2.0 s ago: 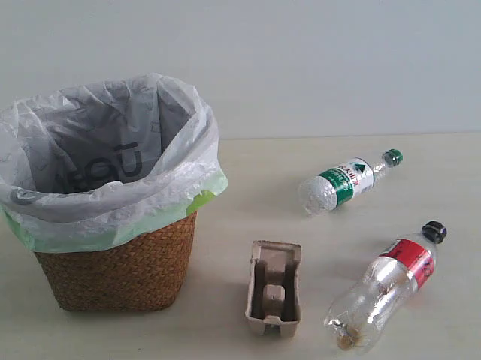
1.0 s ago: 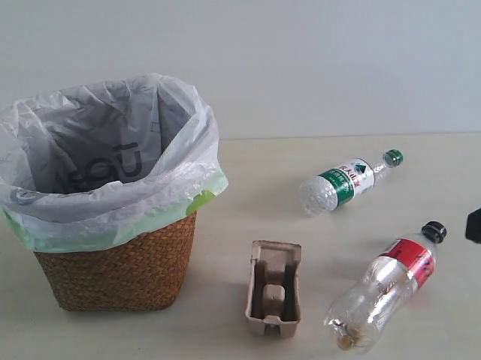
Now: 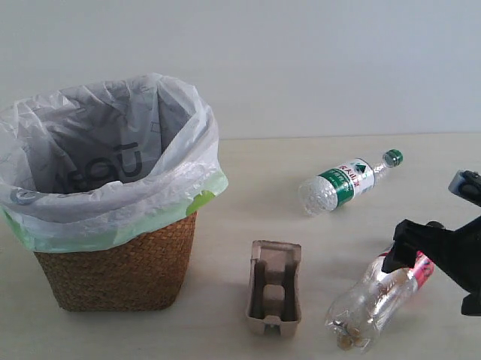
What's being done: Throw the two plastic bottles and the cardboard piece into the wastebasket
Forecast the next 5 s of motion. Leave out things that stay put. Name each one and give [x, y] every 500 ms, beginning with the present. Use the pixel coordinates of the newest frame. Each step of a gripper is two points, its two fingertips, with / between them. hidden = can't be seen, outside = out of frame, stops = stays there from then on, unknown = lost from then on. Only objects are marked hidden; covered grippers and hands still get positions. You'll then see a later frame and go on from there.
clear bottle with red label: [383, 289] [383, 289] [392, 292] [374, 182] [344, 26] [339, 16] [357, 24] [313, 41] [235, 16] [412, 44] [204, 16]
robot's right gripper: [385, 274]/[461, 312] [354, 254]/[427, 287] [367, 284]/[415, 305] [346, 241]/[384, 256] outside outside [452, 28]/outside [273, 24]/[323, 14] outside [430, 27]/outside [170, 1]/[220, 9]

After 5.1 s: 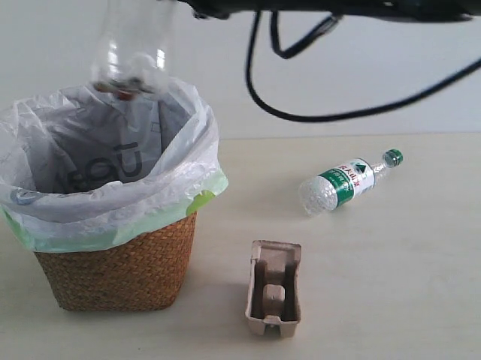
clear bottle with red label: [140, 7] [112, 154] [101, 208] hidden hidden hidden hidden hidden hidden hidden hidden
clear bottle with green label: [346, 182] [346, 182] [346, 182] [346, 182] [343, 183] [349, 90] [359, 16] [434, 13] [224, 15] [356, 61] [280, 52]
robot's right gripper: outside outside [192, 68]/[267, 73] [332, 159]/[387, 186] [327, 183]/[356, 203] [330, 115]/[364, 125] outside outside outside/[230, 11] [324, 61]/[370, 48] [239, 42]/[284, 53]

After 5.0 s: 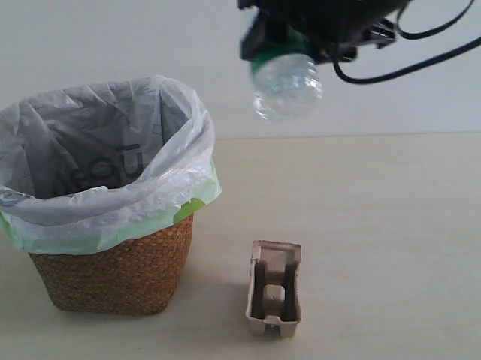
clear bottle with green label: [280, 52] [470, 47] [204, 11] [123, 110] [116, 175] stops
brown cardboard piece: [274, 288] [274, 288] [274, 288] [274, 288] [274, 288] [274, 288] [274, 288] [278, 295] [307, 214] [320, 62] [213, 49]
robot's right gripper: [239, 42]/[284, 53] [445, 47]/outside outside/[198, 4] outside/[199, 22] [241, 165]/[316, 161] [261, 252]/[332, 248] [233, 289]/[298, 285] [256, 308]/[283, 304] [290, 214]/[318, 206] [299, 13]/[335, 11] [168, 60]/[200, 73]

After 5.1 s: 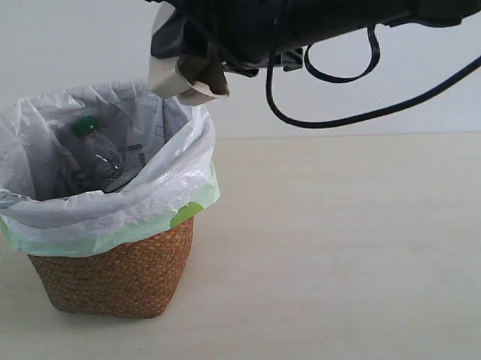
brown cardboard piece: [185, 54] [281, 95] [316, 106] [387, 98] hidden hidden hidden hidden hidden hidden hidden
robot's right gripper: [152, 43]/[186, 56] [318, 119]/[348, 107] [281, 119]/[313, 114] [336, 132]/[366, 117] [246, 94]/[278, 95] outside/[198, 23] [163, 63]/[248, 81] [334, 90]/[335, 90] outside outside outside

